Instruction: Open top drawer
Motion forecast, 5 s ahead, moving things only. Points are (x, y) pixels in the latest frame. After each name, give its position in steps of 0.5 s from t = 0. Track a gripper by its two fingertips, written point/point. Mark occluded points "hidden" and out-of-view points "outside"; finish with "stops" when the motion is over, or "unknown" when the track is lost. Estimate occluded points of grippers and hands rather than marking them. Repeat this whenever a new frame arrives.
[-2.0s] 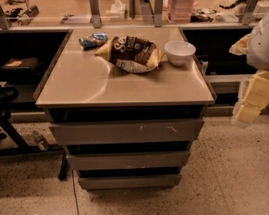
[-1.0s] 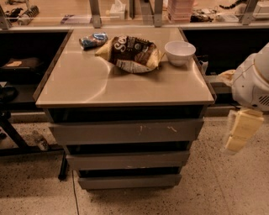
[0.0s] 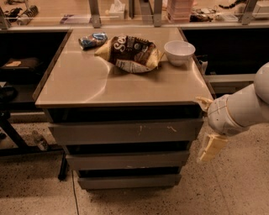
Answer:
robot gripper: (195, 99)/(199, 162) (191, 101)/(197, 163) (179, 107)/(187, 166) (170, 112)/(178, 166) (166, 113)/(172, 163) (164, 110)/(168, 160) (164, 109)/(167, 157) (166, 109)/(168, 156) (166, 111)/(166, 148) (165, 115)/(164, 142) (166, 121)/(165, 143)

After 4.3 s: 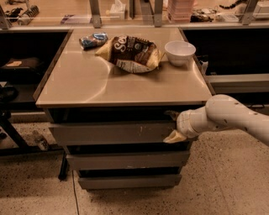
gray top drawer: (127, 120) (126, 123) (126, 126) (126, 129) (126, 127) (126, 128) (126, 129) (126, 131) (126, 134) (126, 137) (126, 138)
robot gripper: (165, 113)/(164, 141) (166, 119)/(165, 143) (167, 125)/(166, 145) (167, 130)/(167, 146) (167, 127)/(167, 144) (169, 124)/(170, 157) (171, 126)/(173, 162) (171, 134)/(172, 154) (172, 140)/(173, 155) (173, 146)/(175, 161) (174, 147)/(176, 163)

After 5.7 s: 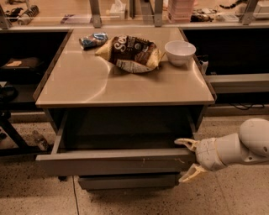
gray top drawer: (126, 138) (125, 141) (125, 144) (125, 145) (125, 146) (125, 146) (125, 147) (124, 149) (124, 151) stops
robot gripper: (175, 142)/(179, 181) (175, 151)/(178, 173) (177, 157)/(179, 174) (178, 159)/(180, 175) (178, 160)/(180, 178) (179, 160)/(182, 182) (179, 160)/(184, 186) (182, 165)/(186, 185) (184, 170)/(187, 187) stops

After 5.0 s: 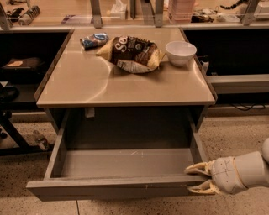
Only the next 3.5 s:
robot gripper: (185, 171)/(188, 189) (185, 171)/(188, 189) (185, 172)/(188, 189) (185, 174)/(189, 192) (186, 176)/(190, 194) (187, 177)/(191, 196) (187, 177)/(191, 196) (187, 176)/(197, 207)

